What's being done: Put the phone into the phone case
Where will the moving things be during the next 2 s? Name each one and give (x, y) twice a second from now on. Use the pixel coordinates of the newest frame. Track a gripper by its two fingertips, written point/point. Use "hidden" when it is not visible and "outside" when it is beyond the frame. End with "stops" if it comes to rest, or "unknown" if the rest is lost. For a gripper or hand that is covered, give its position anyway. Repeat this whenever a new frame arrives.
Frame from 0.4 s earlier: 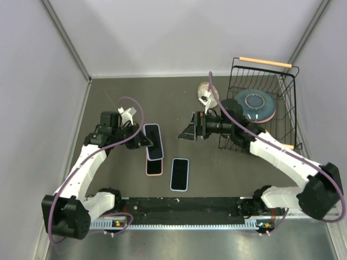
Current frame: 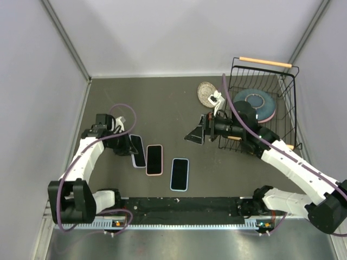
phone in lavender case: (137, 151) (137, 155) (136, 157) (134, 157) (133, 158)
robot's left gripper: (136, 153)/(137, 153) (135, 157)/(136, 156) (131, 159)/(135, 157) (120, 155)/(132, 150) (138, 131)/(151, 133)
robot's right gripper: (184, 137)/(193, 131) (187, 140)/(196, 133) (188, 141)/(198, 133) (191, 141)/(202, 133) (203, 138)/(215, 131)

